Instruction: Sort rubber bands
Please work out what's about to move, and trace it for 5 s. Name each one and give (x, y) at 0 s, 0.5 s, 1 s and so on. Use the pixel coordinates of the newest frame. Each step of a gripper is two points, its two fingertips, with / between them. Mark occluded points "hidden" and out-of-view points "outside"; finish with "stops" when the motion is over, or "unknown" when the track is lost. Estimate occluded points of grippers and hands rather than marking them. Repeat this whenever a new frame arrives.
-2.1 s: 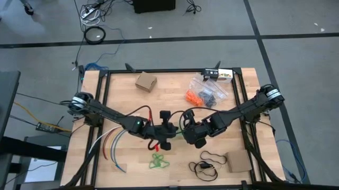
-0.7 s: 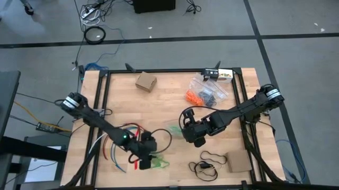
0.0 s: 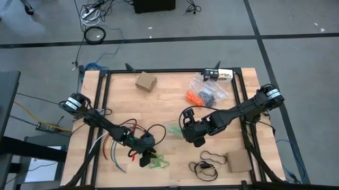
green rubber band: (158, 159) (158, 159) (159, 156) (164, 144) (173, 133) (178, 133) (177, 132) (176, 131) stops
green rubber band: (158, 157) (158, 157) (158, 157) (158, 157) (158, 157) (158, 157) (158, 157) (158, 157) (160, 152) (164, 143) (168, 135)
robot's left gripper: (156, 153)/(156, 157) (158, 157)/(157, 158) (159, 157)/(159, 157) (165, 134)/(165, 134) (172, 117)/(172, 117) (177, 124)/(177, 127) (167, 117)/(167, 127) (154, 147)/(152, 155) (156, 152)/(154, 160) (156, 155)/(156, 156) (163, 140)/(163, 140)

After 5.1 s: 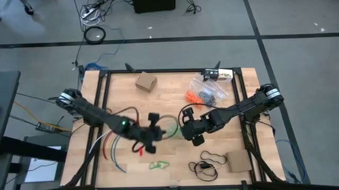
green rubber band: (168, 134) (173, 126) (174, 129) (174, 129) stops
green rubber band: (155, 165) (155, 165) (155, 165) (155, 165) (155, 165) (155, 165) (155, 165) (159, 152) (165, 130) (169, 123) (171, 126)
robot's left gripper: (165, 132)/(165, 133) (170, 119)/(170, 120) (170, 122)/(169, 127) (163, 124)/(162, 134) (154, 157)/(152, 166) (152, 165)/(150, 173) (154, 165)/(154, 165) (153, 152)/(153, 152) (164, 126)/(164, 126) (168, 119)/(168, 119) (171, 119)/(170, 120)

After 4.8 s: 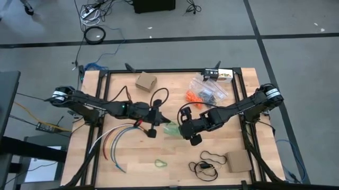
green rubber band: (171, 125) (170, 128) (171, 129) (171, 129) (171, 129) (171, 129) (171, 129) (172, 131) (172, 131) (172, 131) (171, 128)
green rubber band: (161, 163) (161, 163) (161, 163) (161, 163) (161, 163) (162, 159) (172, 136) (175, 130) stops
robot's left gripper: (170, 121)/(170, 121) (169, 115)/(169, 123) (158, 136)/(155, 144) (159, 153)/(156, 161) (160, 160)/(158, 165) (159, 158)/(159, 158) (169, 127)/(169, 127) (171, 118)/(170, 118) (170, 126)/(170, 126) (170, 113)/(168, 121) (169, 111)/(168, 121)

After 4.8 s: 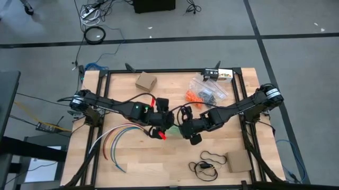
clear zip bag: (173, 127) (171, 125) (167, 125) (165, 122) (165, 121) (165, 121) (166, 120) (166, 120) (166, 120) (166, 121) (164, 122)
green rubber band: (172, 130) (171, 128) (167, 128) (165, 126) (165, 124) (165, 124) (166, 123) (166, 123) (166, 124) (165, 125) (162, 127)
green rubber band: (172, 130) (170, 128) (166, 127) (164, 125) (164, 124) (164, 123) (165, 123) (165, 123) (165, 124) (164, 126) (161, 128)
green rubber band: (172, 129) (170, 127) (167, 127) (165, 125) (164, 123) (164, 123) (165, 122) (165, 122) (165, 123) (165, 124) (163, 126)
green rubber band: (175, 130) (173, 128) (170, 128) (168, 126) (167, 124) (167, 124) (168, 123) (168, 122) (168, 122) (168, 123) (165, 125)
robot's left gripper: (171, 112)/(169, 122) (163, 106)/(163, 117) (151, 110)/(152, 119) (149, 112)/(149, 120) (154, 112)/(154, 119) (157, 114)/(157, 120) (157, 117)/(157, 120) (157, 119)/(157, 120) (157, 120)/(157, 120) (157, 121)/(157, 121) (156, 122)/(156, 122)
robot's right gripper: (181, 126)/(181, 126) (180, 124)/(180, 124) (175, 124)/(175, 124) (173, 121)/(173, 121) (171, 120)/(171, 120) (171, 119)/(171, 119) (171, 117)/(171, 117) (171, 116)/(171, 116) (172, 117)/(171, 115) (178, 112)/(179, 108) (191, 108)/(191, 104)

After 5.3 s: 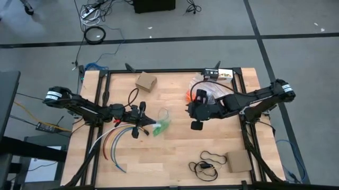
clear zip bag: (162, 122) (162, 123) (163, 123) (163, 123) (163, 123) (163, 123) (161, 126) (160, 130) stops
green rubber band: (160, 129) (161, 130) (161, 130) (161, 130) (161, 130) (161, 130) (160, 133) (158, 136) (157, 140) (157, 139) (157, 137)
green rubber band: (159, 130) (160, 131) (160, 131) (160, 131) (160, 131) (160, 131) (159, 134) (157, 137) stops
green rubber band: (161, 128) (162, 129) (162, 129) (162, 129) (162, 129) (162, 129) (160, 132) (159, 135) (158, 139) (157, 138) (158, 136)
green rubber band: (164, 126) (164, 126) (165, 127) (164, 127) (164, 127) (164, 127) (163, 130) (162, 134) (160, 138) (160, 137) (160, 134)
robot's left gripper: (156, 123)/(156, 123) (156, 124)/(156, 124) (156, 124)/(156, 124) (156, 124)/(156, 124) (156, 124)/(156, 124) (156, 124)/(156, 124) (156, 125)/(156, 125) (155, 129)/(155, 129) stops
robot's right gripper: (186, 110)/(186, 106) (177, 113)/(178, 109) (172, 111)/(173, 108) (169, 107)/(170, 103) (168, 98)/(169, 94) (167, 102)/(168, 98) (173, 111)/(173, 108) (169, 121)/(168, 118) (168, 128)/(167, 125) (170, 136)/(169, 133) (170, 137)/(168, 134)

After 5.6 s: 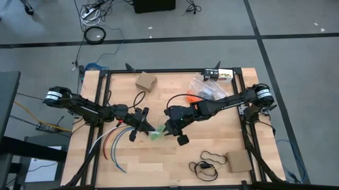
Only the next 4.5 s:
green rubber band: (160, 131) (160, 132) (160, 133) (159, 135) (162, 132) (162, 137) (163, 137) (164, 136) stops
robot's right gripper: (165, 136)/(164, 133) (163, 134)/(162, 131) (164, 131)/(163, 128) (168, 128)/(167, 126) (169, 126)/(169, 126) (174, 133)/(173, 132) (179, 120)/(179, 116) (180, 125)/(180, 122) (178, 125)/(178, 122) (176, 127)/(176, 124)

